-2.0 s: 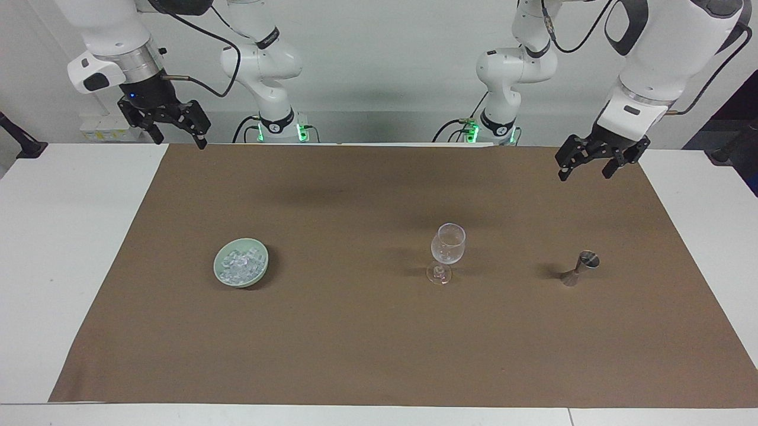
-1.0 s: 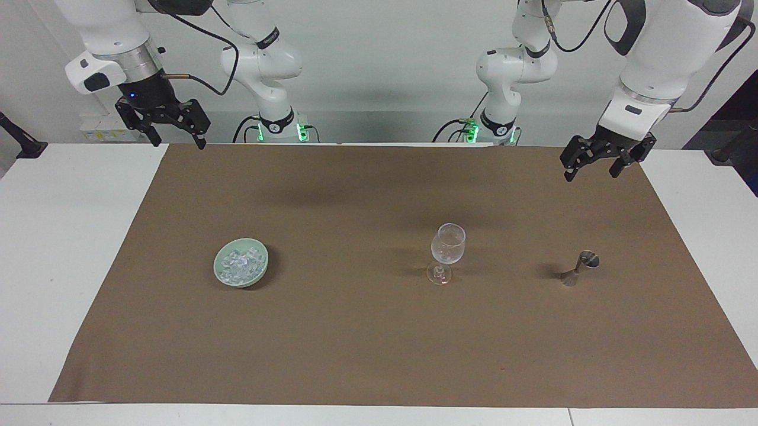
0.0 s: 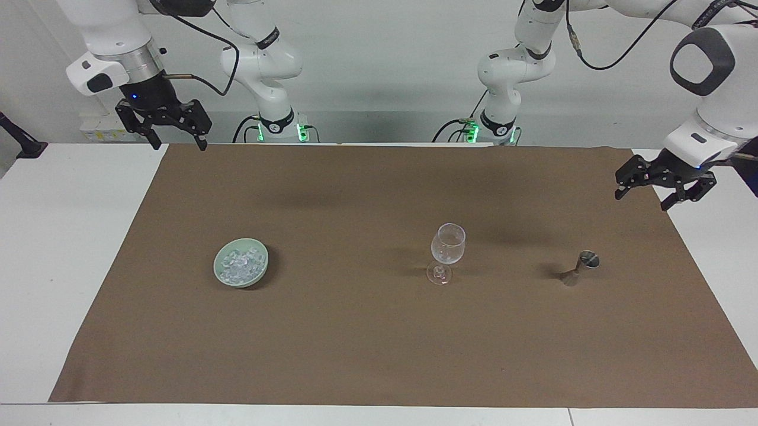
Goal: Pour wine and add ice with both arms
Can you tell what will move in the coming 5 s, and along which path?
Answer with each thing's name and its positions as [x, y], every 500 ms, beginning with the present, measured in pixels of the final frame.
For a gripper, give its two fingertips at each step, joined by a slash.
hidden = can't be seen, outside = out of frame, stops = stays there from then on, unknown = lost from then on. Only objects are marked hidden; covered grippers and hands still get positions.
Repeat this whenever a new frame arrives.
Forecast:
robot's left gripper: [619, 197]/[662, 207] [628, 224]/[658, 249] [623, 237]/[647, 268] [603, 246]/[621, 278] [578, 249]/[591, 282] [579, 252]/[594, 283] [573, 253]/[587, 284] [571, 257]/[582, 280] [572, 261]/[578, 276] stops

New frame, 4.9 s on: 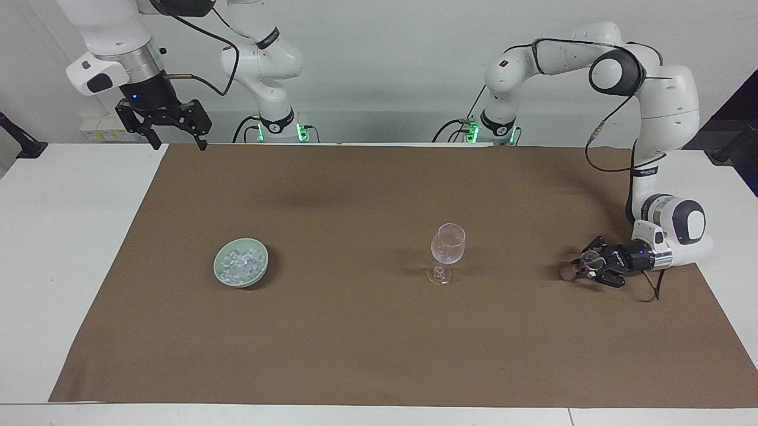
metal jigger: [580, 266] [573, 262] [566, 256] [498, 241] [486, 238] stops
robot's left gripper: [574, 264]/[578, 273] [567, 260]/[571, 269] [539, 244]/[542, 253] [492, 239]/[492, 247] [479, 236]/[479, 245] stops

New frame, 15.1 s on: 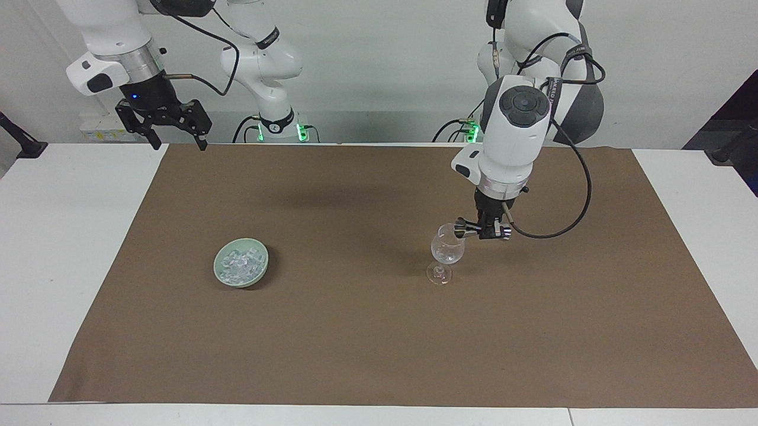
metal jigger: [481, 228] [486, 227] [485, 228] [487, 228] [489, 228] [488, 228] [489, 228] [489, 229] [490, 230] [509, 232] [571, 236]
robot's left gripper: [483, 228]/[486, 237] [487, 228]/[489, 236] [485, 228]/[488, 237] [487, 228]/[489, 236] [488, 227]/[490, 236] [489, 228]/[491, 236] [490, 227]/[491, 235] [492, 227]/[493, 235] [492, 229]/[493, 237] [533, 236]/[536, 245] [570, 233]/[572, 242]

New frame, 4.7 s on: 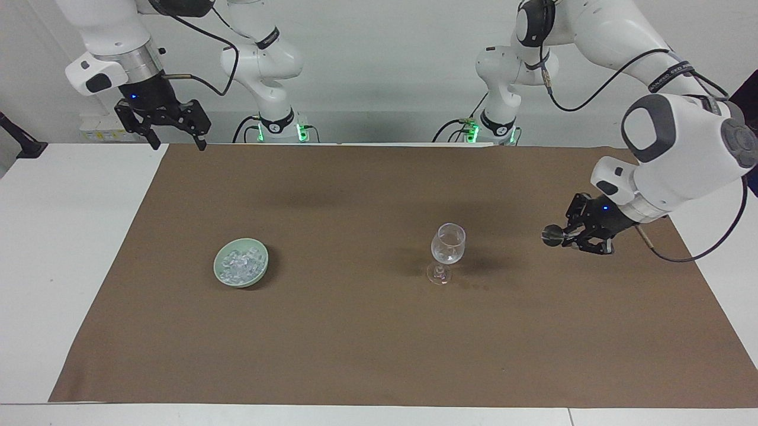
metal jigger: [564, 239] [577, 234] [591, 237] [605, 240] [609, 240] [604, 243] stops
robot's left gripper: [557, 236]/[560, 245] [572, 234]/[574, 243] [589, 236]/[591, 244] [601, 239]/[604, 246] [599, 244]/[602, 251] [594, 247]/[597, 254] [595, 246]/[598, 253] [595, 245]/[599, 255] [598, 242]/[604, 256] [609, 236]/[617, 255] [636, 222]/[645, 242]
robot's right gripper: [160, 146]/[202, 147] [151, 149]/[193, 150] [180, 196]/[222, 194] [199, 234]/[239, 229] [210, 250]/[247, 244] [219, 253]/[253, 247] [223, 255]/[251, 250] [225, 259]/[252, 254] [227, 262]/[253, 257] stops

